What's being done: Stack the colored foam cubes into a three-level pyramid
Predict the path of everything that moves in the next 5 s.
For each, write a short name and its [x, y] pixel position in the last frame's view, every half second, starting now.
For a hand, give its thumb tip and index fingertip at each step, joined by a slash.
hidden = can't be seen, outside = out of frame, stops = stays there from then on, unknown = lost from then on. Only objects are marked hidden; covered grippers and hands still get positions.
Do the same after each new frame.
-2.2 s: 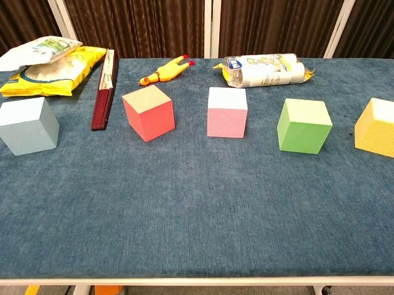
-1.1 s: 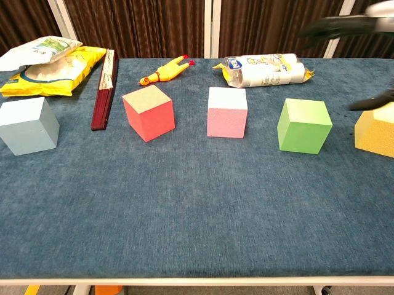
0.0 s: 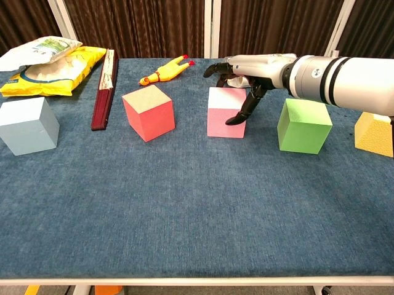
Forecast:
pink foam cube: [227, 112] [224, 113] [221, 123] stops
red foam cube: [149, 113] [149, 113] [149, 113] [149, 113] [149, 113] [149, 113] [149, 113] [148, 113] [148, 112] [151, 104] [156, 99]
left robot hand: outside outside outside outside [20, 80]/[58, 15] [114, 105]/[141, 50] [148, 118]/[164, 69] [150, 117]/[160, 69] [148, 121]/[158, 75] [149, 115]/[163, 72] [149, 110]/[173, 68]
right robot hand: [226, 123]/[204, 76] [220, 117]/[203, 83] [217, 129]/[197, 91] [248, 114]/[220, 62] [393, 108]/[364, 37] outside outside outside outside outside outside

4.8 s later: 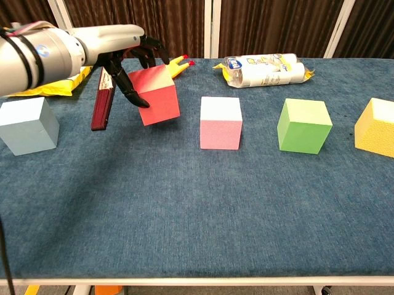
red foam cube: [155, 95] [159, 105] [169, 113] [179, 118] [182, 118] [184, 120] [186, 121] [188, 119] [188, 119] [187, 121] [187, 122]
left robot hand: [149, 106]/[168, 63] [148, 116]/[180, 76] [157, 124]/[192, 86] [168, 129]/[203, 91] [172, 129]/[207, 92] [174, 131]/[209, 94] [176, 132]/[211, 95] [178, 129]/[213, 93] [180, 132]/[217, 92] [182, 133]/[217, 92] [190, 133]/[216, 92]

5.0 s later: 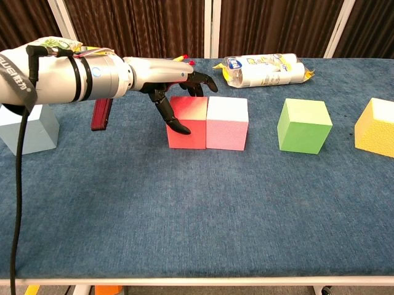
green foam cube: [303, 126] [303, 126] [303, 126] [303, 126] [303, 126] [304, 126] [301, 124] [283, 118] [272, 119] [270, 119] [267, 121]
left robot hand: [190, 133]/[216, 92] [134, 91]/[164, 32] [70, 64]/[93, 15] [45, 65]/[69, 15] [43, 65]/[67, 15] [41, 65]/[64, 15] [41, 63]/[65, 13] [41, 59]/[64, 9] [39, 61]/[61, 11] stops
right robot hand: outside outside [379, 110]/[361, 48] [323, 128]/[302, 72] [309, 131]/[285, 74] [300, 134]/[274, 78] [298, 132]/[272, 83] [280, 125]/[252, 79] [267, 127]/[239, 82] [266, 128]/[238, 83] [261, 129]/[234, 85]

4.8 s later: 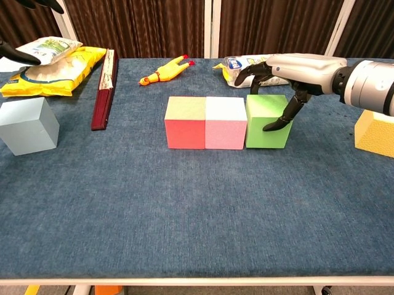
light blue foam cube: [28, 125] [28, 125] [28, 125] [28, 125] [28, 125] [28, 125] [28, 125] [28, 125] [30, 125] [71, 91] [128, 74]
left robot hand: [41, 63]/[63, 13] [39, 63]/[62, 14] [38, 63]/[61, 14] [35, 63]/[58, 13] [23, 86]/[51, 30] [9, 120]/[40, 62] [11, 136]/[40, 83] [14, 139]/[40, 93] [15, 137]/[34, 96] [54, 103]/[76, 59] [112, 84]/[137, 42]
right robot hand: [263, 130]/[235, 85] [259, 129]/[231, 85] [260, 131]/[230, 80] [277, 118]/[246, 58] outside outside outside outside outside outside outside

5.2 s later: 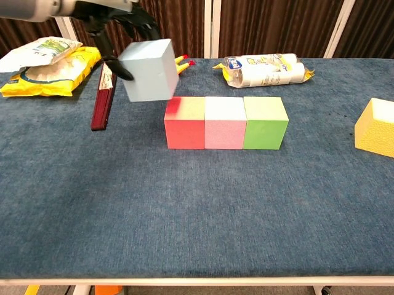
light blue foam cube: [150, 71] [179, 81] [191, 84] [200, 86] [204, 86] [205, 88] stops
left robot hand: [134, 79]/[159, 39] [167, 90]/[191, 50] [180, 92]/[201, 53] [190, 95]/[209, 56] [193, 96]/[213, 56] [195, 98]/[214, 59] [195, 100]/[214, 61] [195, 100]/[213, 61] [194, 103]/[215, 59] [181, 91]/[207, 36] [102, 44]/[125, 2]

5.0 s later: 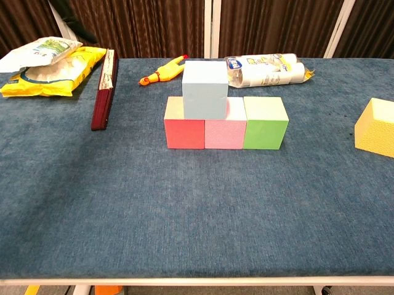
yellow foam cube: [384, 128] [384, 128] [384, 128] [384, 128] [385, 114] [342, 69] [298, 78] [279, 79] [261, 86] [253, 88] [251, 89]
left robot hand: [97, 41]/[120, 0] [69, 63]/[98, 3] [66, 69]/[96, 11] [67, 70]/[96, 13] [60, 68]/[89, 9] [50, 60]/[71, 2] [48, 59]/[68, 1] [49, 61]/[69, 3] [47, 63]/[73, 3] [47, 65]/[73, 6] [48, 67]/[74, 8]
right robot hand: outside [393, 135]/[377, 76] [384, 137]/[367, 81] [380, 135]/[363, 79] [384, 120]/[360, 67] [342, 76]/[301, 22] [295, 83]/[259, 25] [275, 84]/[238, 26] [254, 92]/[219, 37] [245, 94]/[212, 40] [242, 96]/[209, 41]

